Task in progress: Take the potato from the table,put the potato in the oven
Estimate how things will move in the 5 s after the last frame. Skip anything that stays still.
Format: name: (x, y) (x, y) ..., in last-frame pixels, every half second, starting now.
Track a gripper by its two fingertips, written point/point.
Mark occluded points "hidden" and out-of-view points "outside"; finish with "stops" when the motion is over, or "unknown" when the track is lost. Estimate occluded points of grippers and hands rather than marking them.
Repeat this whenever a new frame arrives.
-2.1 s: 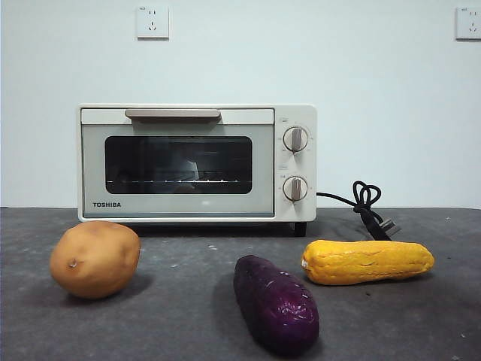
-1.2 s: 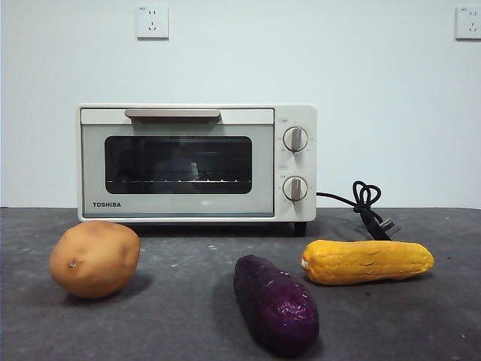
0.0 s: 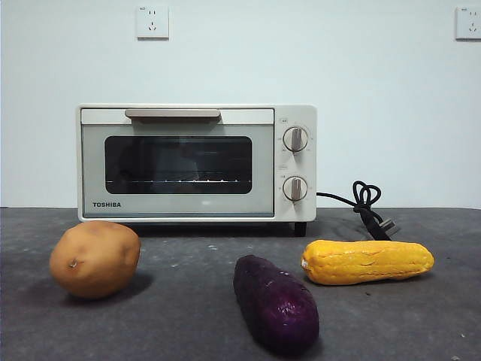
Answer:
brown potato: (95, 259) (95, 259) (95, 259) (95, 259) (95, 259) (95, 259) (95, 259) (95, 259) (93, 259) (88, 259) (84, 259)
oven door with glass window: (177, 162) (177, 162) (177, 162) (177, 162) (177, 162) (177, 162) (173, 164) (165, 183) (159, 223) (158, 227) (158, 227)
left gripper: outside outside outside (106, 48)/(109, 45) (149, 94)/(151, 91) (166, 108)/(169, 106) (177, 118)/(180, 115) (158, 128)/(162, 125) (142, 76)/(146, 73) outside outside
right gripper: outside outside outside outside outside outside outside outside outside (320, 9)/(370, 50) (152, 69)/(238, 140)

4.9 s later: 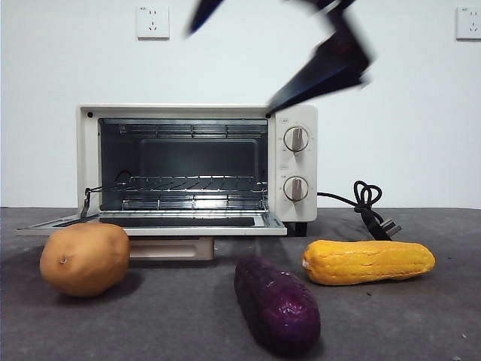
brown potato: (84, 259) (84, 259) (84, 259) (83, 259) (79, 255) (190, 155) (222, 154) (226, 163) (228, 167) stops
right gripper: (189, 32)/(266, 112) (64, 160)/(170, 210) (52, 201)/(157, 242) (45, 231)/(146, 266) (42, 228)/(125, 256) (166, 137)/(218, 159) (204, 140)/(246, 161) (201, 140)/(250, 167) (207, 126)/(263, 156) (237, 100)/(306, 124) outside

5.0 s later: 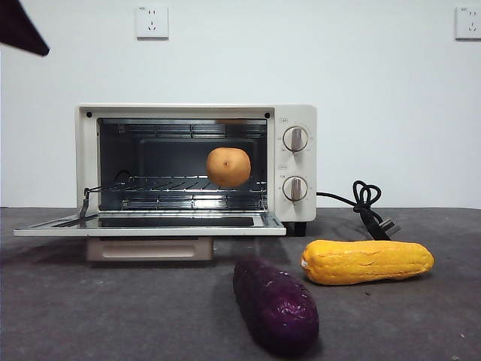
brown potato: (229, 167) (229, 167) (229, 167) (229, 167) (230, 166) (231, 158) (231, 156) (231, 162) stops
oven door with glass window: (158, 227) (158, 227) (158, 227) (158, 227) (158, 224) (164, 194) (172, 169) (178, 162) stops
left gripper: (46, 55)/(49, 51) (39, 169)/(42, 166) (36, 214)/(39, 210) (44, 240)/(48, 236) (50, 248)/(53, 244) (65, 217)/(68, 212) (81, 180)/(83, 175) (84, 145)/(86, 142) (80, 106)/(83, 103) outside outside

